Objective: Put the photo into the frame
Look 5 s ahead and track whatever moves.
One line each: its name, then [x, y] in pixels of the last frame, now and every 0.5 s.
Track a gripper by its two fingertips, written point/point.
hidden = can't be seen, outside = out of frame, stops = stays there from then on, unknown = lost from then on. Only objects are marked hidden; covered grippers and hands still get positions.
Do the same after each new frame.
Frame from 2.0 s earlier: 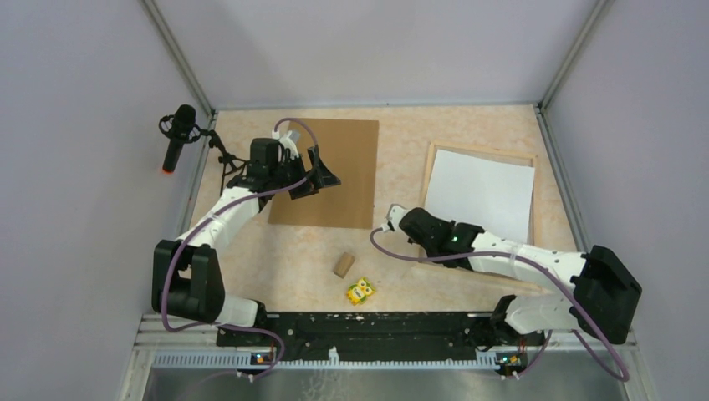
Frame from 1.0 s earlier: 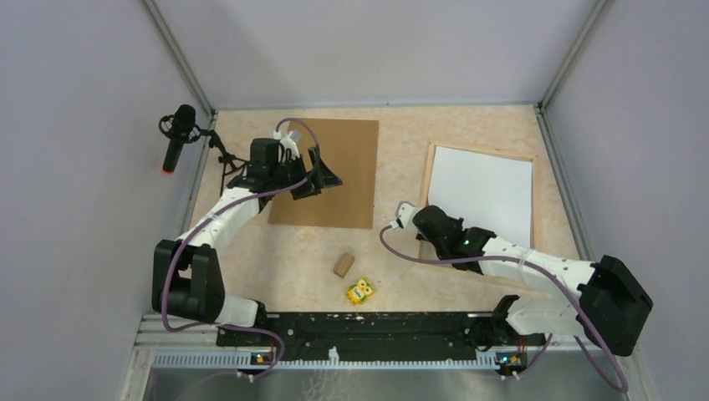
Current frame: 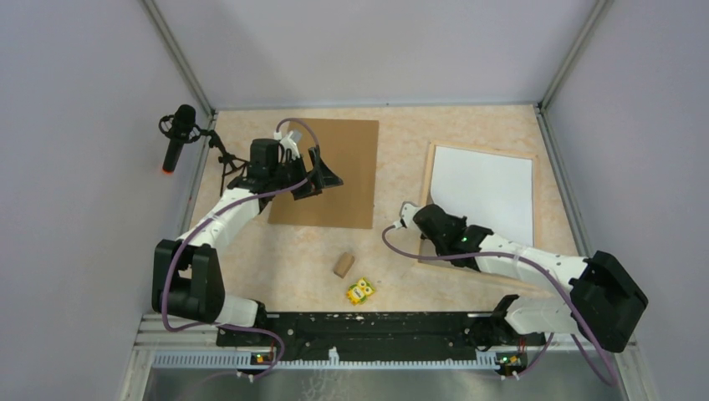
robot's left gripper: [323, 190]/[342, 182] [323, 191]/[342, 182] [324, 192]/[342, 183] [324, 192]/[342, 183] [324, 192]/[343, 183] [324, 193]/[343, 184] [324, 193]/[343, 184] [324, 193]/[343, 184] [324, 193]/[343, 184] [293, 187]/[319, 178] [278, 201]/[304, 192]
robot's right gripper: [455, 218]/[456, 216] [449, 236]/[457, 216] [424, 240]/[444, 212] [412, 205]/[444, 200] [422, 213]/[437, 219] [411, 220]/[423, 223] [411, 220]/[424, 223] [414, 221]/[422, 223] [405, 219]/[415, 222] [372, 198]/[394, 203] [361, 205]/[378, 213]

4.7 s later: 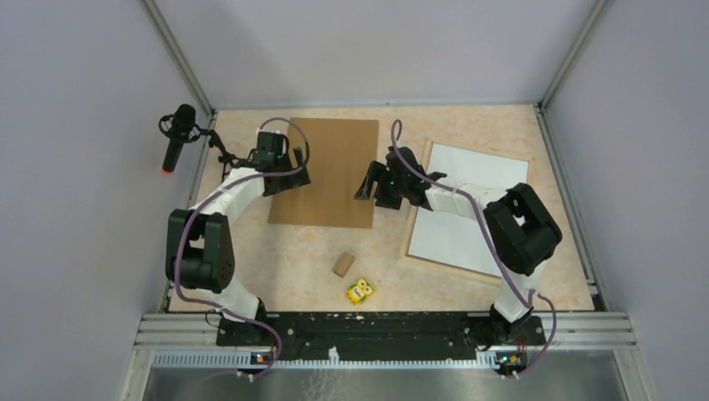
brown backing board: [327, 172] [327, 171] [332, 166] [376, 169] [415, 176] [437, 156] [490, 116] [523, 136] [539, 164] [513, 175] [490, 179]
robot's left gripper: [280, 191]/[307, 182] [279, 208]/[305, 198] [282, 209]/[307, 197] [342, 211]/[365, 203] [364, 219]/[385, 210] [361, 229]/[384, 223] [361, 185]/[382, 189] [366, 193]/[386, 196] [367, 197]/[387, 200] [364, 203]/[384, 204] [352, 203]/[371, 201]
robot's right gripper: [356, 196]/[375, 203] [358, 203]/[375, 211] [357, 197]/[371, 207] [392, 198]/[403, 209] [421, 205]/[433, 214] [441, 196]/[442, 197] [503, 171]/[504, 171] [546, 195]/[546, 195] [546, 199]/[546, 199] [504, 201]/[505, 201] [481, 212]/[481, 212]

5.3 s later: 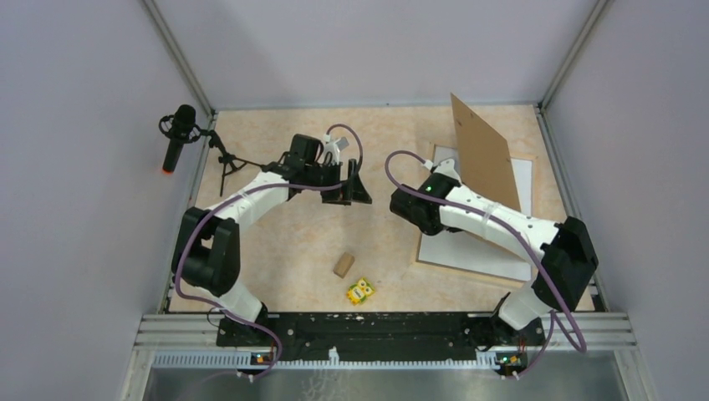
white photo sheet: [479, 210] [478, 210] [477, 210] [473, 208] [448, 195] [425, 190] [421, 188] [421, 188] [423, 188] stops
light wooden picture frame: [479, 210] [478, 210] [477, 210] [473, 208] [448, 195] [425, 190] [421, 188] [421, 188] [423, 188] [429, 188] [430, 188]
brown backing board: [487, 179] [493, 176] [501, 172] [497, 167] [483, 152] [465, 146] [441, 152] [427, 159] [423, 169] [420, 184] [423, 196]
robot's left gripper: [352, 203]/[371, 201] [385, 221]/[404, 219] [409, 211]/[426, 212] [407, 202]/[421, 203] [375, 197]/[388, 196] [354, 199]/[371, 196] [340, 190]/[364, 186] [335, 186]/[358, 181] [354, 186]/[365, 171] [353, 188]/[362, 172] [346, 198]/[359, 183]
robot's right gripper: [479, 215]/[479, 215] [486, 216]/[486, 215] [498, 215]/[498, 215] [498, 213]/[498, 213] [483, 199]/[483, 199] [469, 193]/[470, 193] [450, 198]/[451, 198] [448, 209]/[449, 209] [441, 215]/[444, 214] [416, 230]/[428, 225] [381, 236]/[415, 226]

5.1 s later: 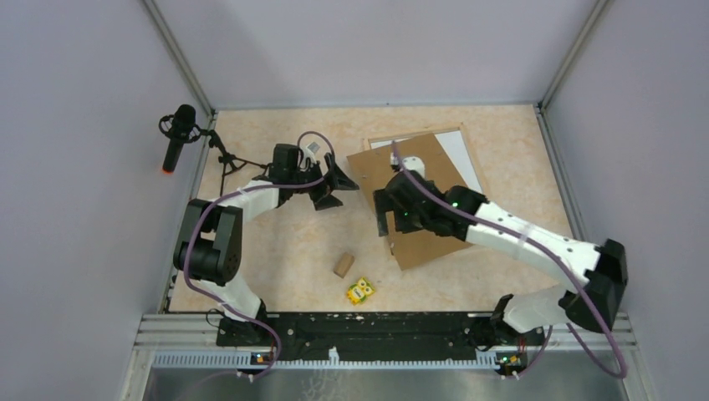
brown backing board: [423, 198] [423, 198] [423, 198] [421, 197] [417, 192] [415, 185] [417, 181] [416, 184] [413, 184] [416, 183] [422, 182]
robot's left gripper: [344, 202]/[358, 187] [350, 210]/[364, 199] [377, 221]/[384, 215] [384, 214]/[384, 214] [376, 206]/[376, 206] [378, 185]/[378, 185] [375, 190]/[375, 190] [375, 193]/[375, 193] [370, 190]/[370, 190] [376, 189]/[376, 189] [380, 188]/[380, 188]
robot's right gripper: [381, 223]/[415, 216] [420, 197]/[453, 199] [474, 191]/[503, 206] [484, 201]/[507, 215] [481, 210]/[493, 217] [482, 211]/[486, 214] stops

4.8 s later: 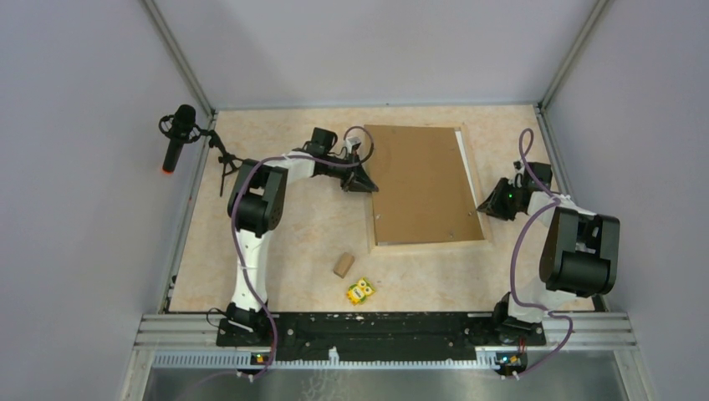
white photo sheet: [423, 186] [427, 183] [426, 183] [410, 186] [404, 187] [402, 188] [400, 189] [400, 189] [401, 188] hidden hidden
light wooden picture frame: [423, 185] [427, 183] [426, 183] [410, 186] [404, 187] [402, 188] [400, 189] [400, 189] [401, 188] stops
brown backing board: [420, 184] [425, 179] [423, 178] [406, 184] [401, 186] [401, 185] [398, 186] [401, 184] [400, 182] [404, 184] [405, 185]
robot's left gripper: [378, 190]/[378, 190] [383, 185]/[383, 185] [381, 181]/[381, 181] [366, 189]/[366, 189] [361, 198]/[364, 194] [364, 190]/[364, 190] [359, 189]/[359, 189] [363, 184]/[363, 184] [361, 183]/[361, 183] [367, 185]/[369, 183] [356, 189]/[374, 185]
robot's right gripper: [479, 209]/[483, 211] [482, 207]/[486, 210] [481, 207]/[485, 209] [466, 209]/[470, 210] [459, 212]/[463, 214] [458, 199]/[466, 203] [455, 187]/[464, 191] [456, 184]/[457, 184] [456, 182]/[457, 182] [458, 179]/[459, 179] [458, 179]/[463, 180]

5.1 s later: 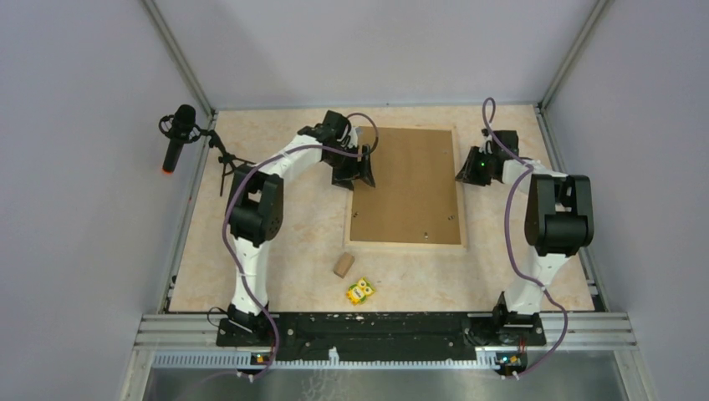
robot's left gripper: [354, 188]/[373, 185] [346, 190]/[369, 188] [346, 191]/[364, 190] [352, 194]/[368, 189] [354, 208]/[368, 196] stops
robot's right gripper: [458, 179]/[464, 181] [459, 182]/[470, 185] [461, 193]/[483, 200] [454, 202]/[483, 212] [456, 212]/[482, 224] [457, 215]/[478, 221] [466, 218]/[474, 220] [469, 219]/[474, 220] [453, 214]/[480, 218] [454, 201]/[484, 208] [455, 185]/[472, 188]

